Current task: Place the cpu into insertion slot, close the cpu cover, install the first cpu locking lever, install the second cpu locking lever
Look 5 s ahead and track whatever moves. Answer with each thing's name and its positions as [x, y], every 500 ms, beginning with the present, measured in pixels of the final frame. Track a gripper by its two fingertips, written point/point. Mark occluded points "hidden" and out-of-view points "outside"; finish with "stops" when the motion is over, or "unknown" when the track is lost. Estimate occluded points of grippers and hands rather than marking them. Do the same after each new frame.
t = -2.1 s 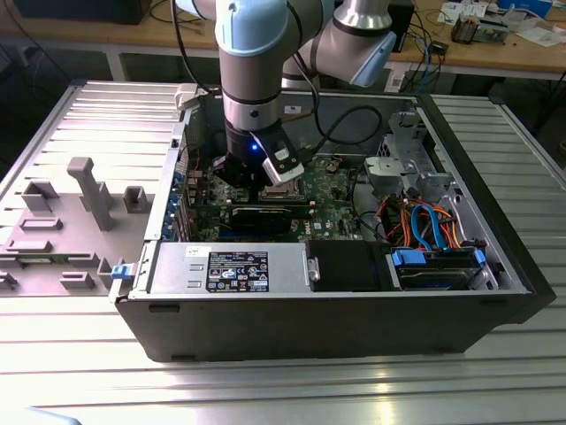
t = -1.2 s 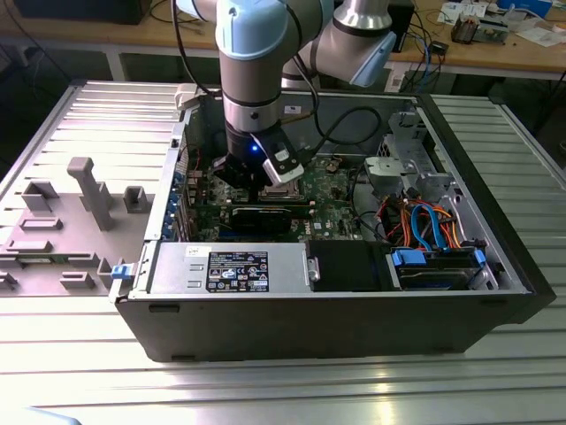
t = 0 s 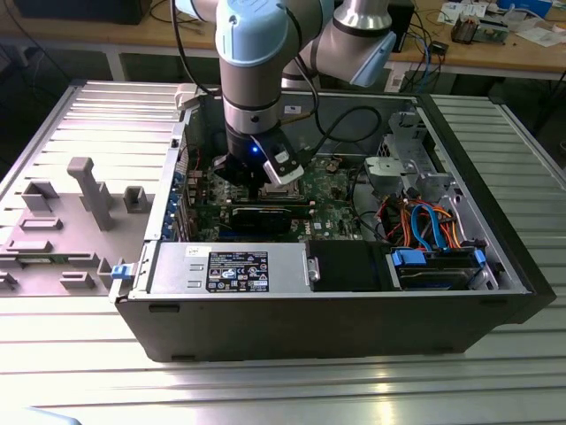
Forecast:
gripper: [254, 195]/[254, 195] [254, 193]/[254, 193] [254, 189]/[254, 189] [254, 179]/[254, 179] [254, 171]/[254, 171] [255, 173]/[255, 173] [260, 177]/[260, 177] [263, 183]/[262, 183] [263, 187]/[262, 187] [259, 191]/[259, 191] [257, 194]/[256, 194]

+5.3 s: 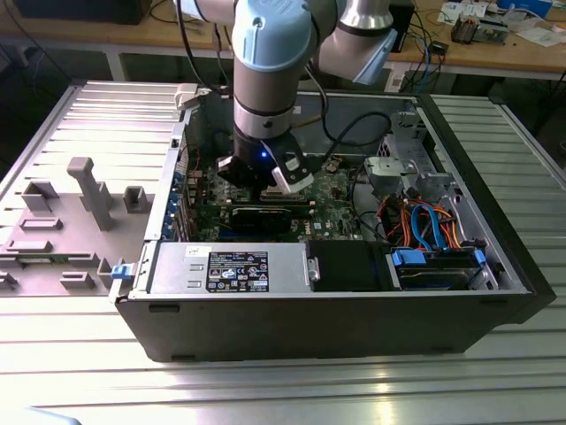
gripper: [256, 197]/[256, 197] [254, 200]/[254, 200] [254, 199]/[254, 199] [254, 198]/[253, 198] [253, 198]/[253, 198] [254, 191]/[253, 191] [256, 195]/[255, 195] [264, 197]/[263, 197] [270, 193]/[270, 193] [272, 187]/[271, 187] [272, 187]/[272, 187]

